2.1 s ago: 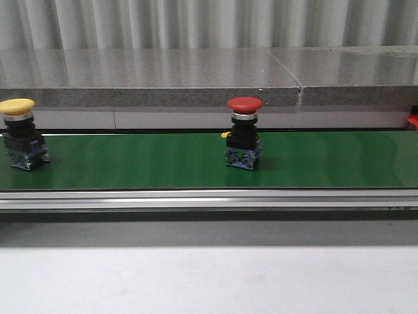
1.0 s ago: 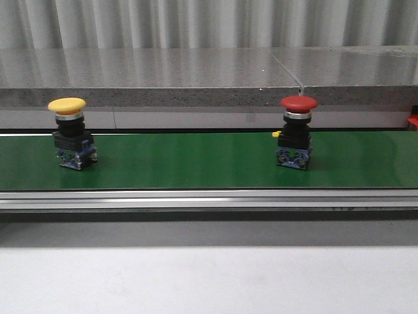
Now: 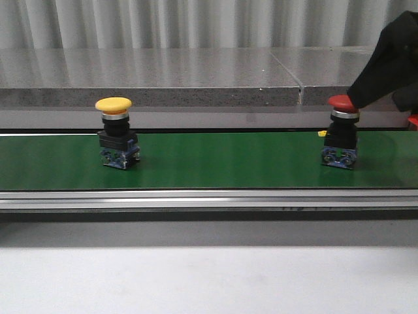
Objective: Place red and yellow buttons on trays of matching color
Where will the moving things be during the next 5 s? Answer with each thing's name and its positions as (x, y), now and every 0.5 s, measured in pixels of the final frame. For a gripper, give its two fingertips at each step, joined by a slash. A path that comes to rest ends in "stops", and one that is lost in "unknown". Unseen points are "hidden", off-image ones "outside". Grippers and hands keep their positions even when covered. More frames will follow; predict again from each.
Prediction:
red mushroom push button: (342, 132) (376, 105) (410, 79) hidden hidden hidden hidden hidden hidden hidden hidden
yellow mushroom push button: (118, 133) (139, 133) (161, 133) (184, 133) (207, 132) (229, 132) (251, 132) (273, 132) (294, 132) (317, 131) (339, 131)
black robot gripper: (353, 105)/(401, 109) (374, 86)/(410, 90) (395, 68)/(417, 71) outside outside outside outside outside outside outside (380, 78)/(413, 78)

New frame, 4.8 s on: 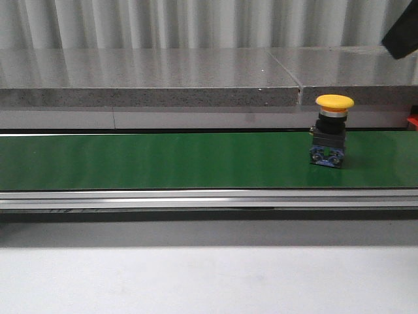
yellow mushroom push button: (330, 131) (353, 131) (381, 126) (410, 122) hidden hidden hidden hidden hidden hidden hidden
black robot gripper: (392, 56)/(417, 58) (361, 112)/(404, 108) (383, 104)/(411, 104) (406, 97)/(417, 99) outside outside outside outside outside outside outside

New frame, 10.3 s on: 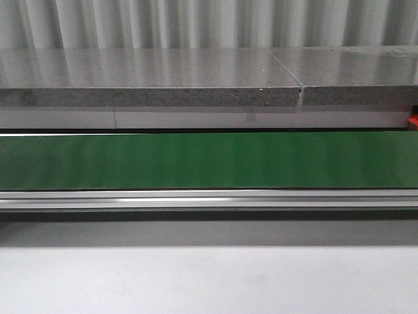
red mushroom push button: hidden hidden hidden hidden (2, 143) (8, 136) (19, 130) (42, 130) (61, 130) (81, 130) (100, 130)

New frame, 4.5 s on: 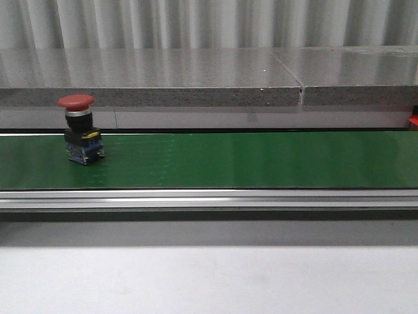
red mushroom push button: (82, 130) (101, 130) (120, 129) (140, 129) (159, 129) (179, 129) (201, 129) (221, 128) (240, 128) (260, 128) (281, 128)
yellow mushroom push button: hidden hidden hidden hidden hidden hidden (5, 141) (16, 138) (34, 138) (55, 138) (76, 138)

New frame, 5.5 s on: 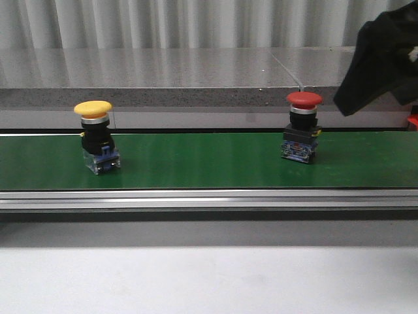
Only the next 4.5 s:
red mushroom push button: (302, 128) (325, 128) hidden hidden hidden hidden hidden hidden hidden hidden
yellow mushroom push button: (97, 137) (121, 137) (143, 137) (165, 137) (187, 137) (211, 136) (234, 136) (257, 135) (279, 135) (300, 135)
black robot gripper: (342, 112)/(402, 102) (301, 122)/(353, 112) outside outside outside outside outside outside outside outside

